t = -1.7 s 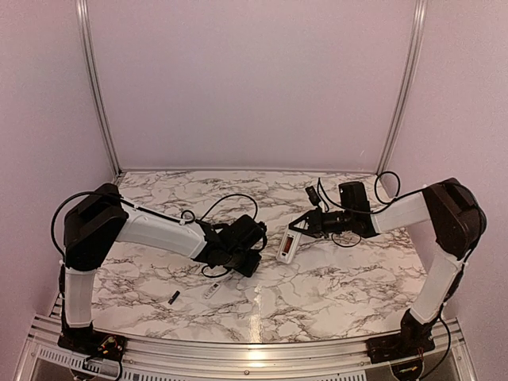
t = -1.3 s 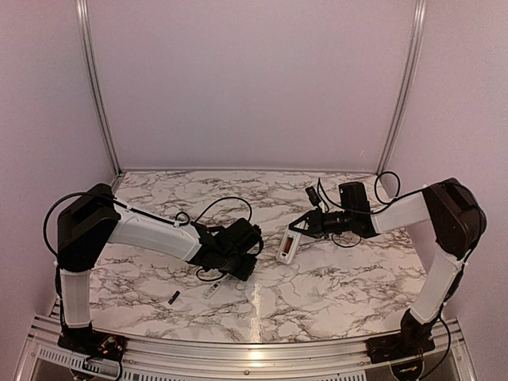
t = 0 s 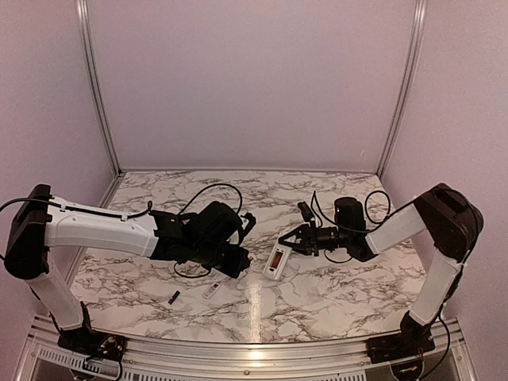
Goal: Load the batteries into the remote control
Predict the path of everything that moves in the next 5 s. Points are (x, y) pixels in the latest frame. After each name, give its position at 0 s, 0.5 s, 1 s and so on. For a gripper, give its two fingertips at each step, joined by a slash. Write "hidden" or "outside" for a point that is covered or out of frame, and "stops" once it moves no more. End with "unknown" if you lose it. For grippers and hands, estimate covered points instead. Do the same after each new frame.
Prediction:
white remote control: (279, 258) (272, 261) (270, 267) (267, 268) (266, 269) (265, 271) (265, 271) (266, 272) (266, 277) (264, 286) (263, 290)
black and gold battery: (249, 260) (259, 264) (263, 268) hidden hidden hidden hidden (265, 271) (263, 278) (261, 287) hidden
robot's left gripper: (245, 263)/(248, 265) (255, 271)/(257, 272) (259, 272)/(262, 273) (258, 271)/(261, 272) (258, 271)/(260, 273) (255, 271)/(261, 274) (254, 268)/(263, 272) (249, 254)/(268, 263) (239, 255)/(246, 273) (251, 284)/(251, 298) (255, 291)/(254, 303)
robot's right gripper: (279, 241)/(281, 243) (273, 245)/(274, 247) (272, 249)/(273, 252) (270, 253)/(271, 256) (269, 254)/(270, 258) (268, 254)/(269, 257) (268, 253)/(269, 257) (268, 255)/(269, 258) (267, 260)/(268, 263) (263, 267)/(264, 270) (258, 271)/(260, 274)

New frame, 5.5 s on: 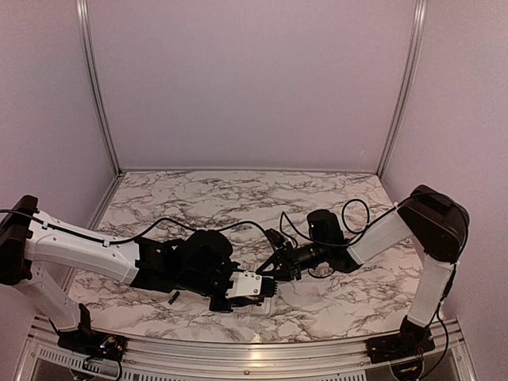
white remote control: (261, 292) (261, 292) (261, 292) (261, 292) (261, 291) (262, 284) (266, 266) (267, 255) (268, 255) (270, 253) (272, 258)
black and gold battery: hidden hidden hidden hidden hidden (259, 288) (262, 270) (262, 259) (263, 259) (267, 257) (268, 263)
robot's left gripper: (258, 293)/(257, 303) (259, 294)/(258, 303) (260, 296)/(259, 302) (260, 299)/(260, 301) (260, 296)/(260, 297) (256, 284)/(256, 292) (229, 230)/(248, 261) (251, 245)/(266, 256) (259, 252)/(266, 256) (223, 256)/(240, 264) (169, 290)/(184, 293)
robot's right gripper: (257, 273)/(259, 276) (257, 274)/(258, 276) (257, 274)/(258, 277) (257, 274)/(259, 276) (256, 272)/(257, 275) (258, 268)/(259, 270) (265, 246)/(266, 248) (265, 239)/(266, 240) (265, 237)/(267, 238) (270, 236)/(271, 237) (271, 242)/(271, 243)

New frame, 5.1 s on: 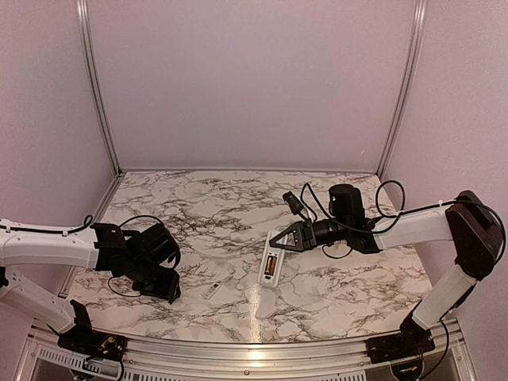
white remote control: (272, 260) (272, 259) (271, 259) (268, 258) (259, 256) (251, 254) (249, 251) (248, 249) (248, 248) (250, 257) (251, 271)
black and gold battery: (268, 264) (268, 264) (268, 264) (263, 264) (254, 261) (246, 258) (244, 256) hidden hidden (247, 268) (246, 274)
black and gold battery: (174, 297) (174, 297) hidden (206, 236) (224, 237) (244, 240) (247, 244) hidden hidden (251, 269) (250, 275)
robot's left gripper: (164, 292)/(179, 294) (161, 295)/(173, 298) (170, 297)/(176, 299) (183, 282)/(185, 283) (225, 230)/(227, 231) (244, 239)/(247, 240) (248, 243)/(250, 245) (247, 242)/(250, 243) (244, 242)/(250, 244) (234, 232)/(249, 240) (231, 236)/(240, 256)
robot's right gripper: (271, 243)/(271, 243) (271, 243)/(271, 243) (271, 242)/(271, 242) (271, 242)/(271, 242) (256, 239)/(256, 240) (250, 236)/(251, 239) (249, 233)/(250, 236) (249, 230)/(249, 233) (250, 229)/(250, 233) (250, 235)/(250, 238) (250, 253)/(250, 255)

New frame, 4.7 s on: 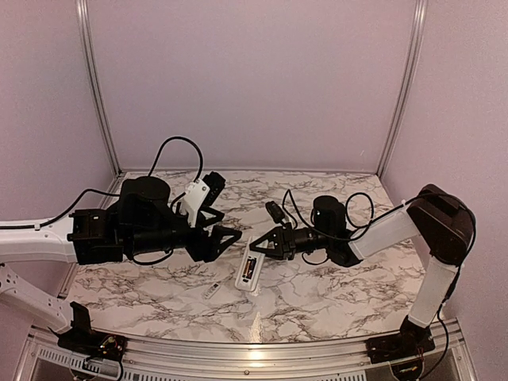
white remote control: (252, 265) (251, 277) (249, 283) (245, 285) (243, 287) (244, 288) (246, 289) (247, 289) (246, 287) (246, 281) (245, 275)
black and gold battery: (247, 268) (246, 280) (245, 286) (241, 289) (240, 292) (240, 293) (242, 294) (243, 294) (243, 292) hidden hidden
black and gold battery: (251, 269) (250, 281) (248, 286) (245, 289) (244, 292) (245, 293) (247, 294) (247, 294) (247, 292) hidden hidden
robot's left gripper: (223, 217)/(241, 235) (241, 262)/(244, 277) (245, 273)/(246, 286) (245, 273)/(245, 283) (245, 276)/(245, 286) (244, 282)/(244, 287) (246, 284)/(246, 288) (247, 286)/(247, 289) (247, 280)/(247, 284) (245, 273)/(246, 280) (242, 269)/(244, 278)
robot's right gripper: (251, 247)/(251, 249) (247, 259)/(247, 260) (243, 263)/(244, 264) (240, 266)/(241, 267) (238, 269)/(239, 270) (239, 269)/(240, 270) (240, 271)/(241, 271) (241, 272)/(242, 272) (241, 267)/(243, 268) (242, 262)/(244, 264) (242, 259)/(243, 261)

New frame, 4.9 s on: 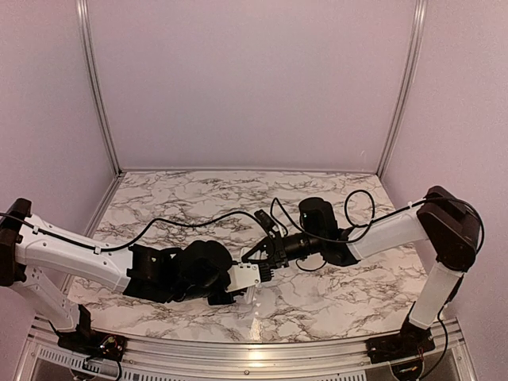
white remote control: (245, 277) (247, 266) (252, 251) (253, 247) (254, 247) (254, 247) (255, 244) (264, 244) (270, 245) (270, 246) (270, 251)
black and gold battery: hidden (242, 272) (247, 257) (248, 253) (249, 254) (249, 254) (251, 251) (259, 249) (266, 250) (265, 250) (265, 255)
black and gold battery: hidden (246, 273) (251, 258) (252, 254) (253, 255) (253, 254) (254, 251) (263, 250) (269, 250) (269, 251) (269, 256)
robot's left gripper: (243, 270)/(245, 278) (225, 242)/(236, 265) (225, 233)/(243, 251) (241, 249)/(250, 256) (243, 250)/(251, 256) (247, 254)/(255, 260) (248, 252)/(254, 256) (219, 246)/(234, 253) (195, 277)/(211, 286) (201, 289)/(214, 299) (204, 293)/(211, 298)
robot's right gripper: (242, 260)/(244, 262) (248, 251)/(249, 251) (251, 234)/(252, 234) (250, 230)/(251, 230) (251, 231)/(251, 231) (251, 232)/(251, 231) (252, 229)/(253, 229) (261, 228)/(263, 228) (272, 230)/(273, 231) (271, 229)/(273, 231) (271, 236)/(272, 238)

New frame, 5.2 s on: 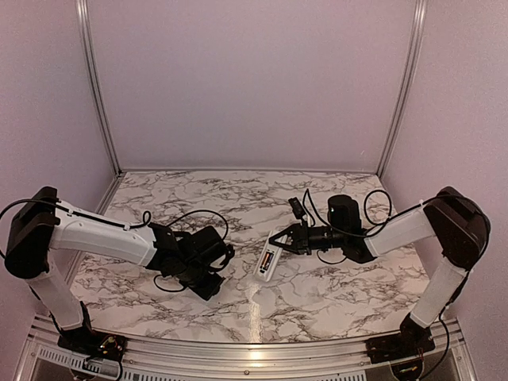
white remote control: (270, 256) (268, 259) (262, 266) (260, 269) (260, 270) (260, 271) (260, 271) stops
white battery cover: hidden (248, 259) (254, 264) (257, 267) (258, 267) (257, 270) (257, 270) (259, 270) stops
robot's left gripper: (210, 286)/(217, 291) (233, 265)/(239, 269) (246, 271)/(252, 275) (249, 271)/(255, 276) (249, 272)/(256, 276) (247, 274)/(253, 278) (247, 275)/(254, 279) (247, 277)/(253, 281) (248, 275)/(254, 279) (250, 274)/(257, 278) (250, 271)/(256, 275)
robot's right gripper: (271, 240)/(272, 242) (270, 243)/(271, 246) (264, 250)/(265, 252) (260, 251)/(262, 253) (262, 252)/(264, 254) (263, 252)/(265, 255) (264, 252)/(265, 254) (264, 252)/(266, 254) (265, 252)/(266, 254) (268, 250)/(270, 253) (268, 250)/(270, 253)

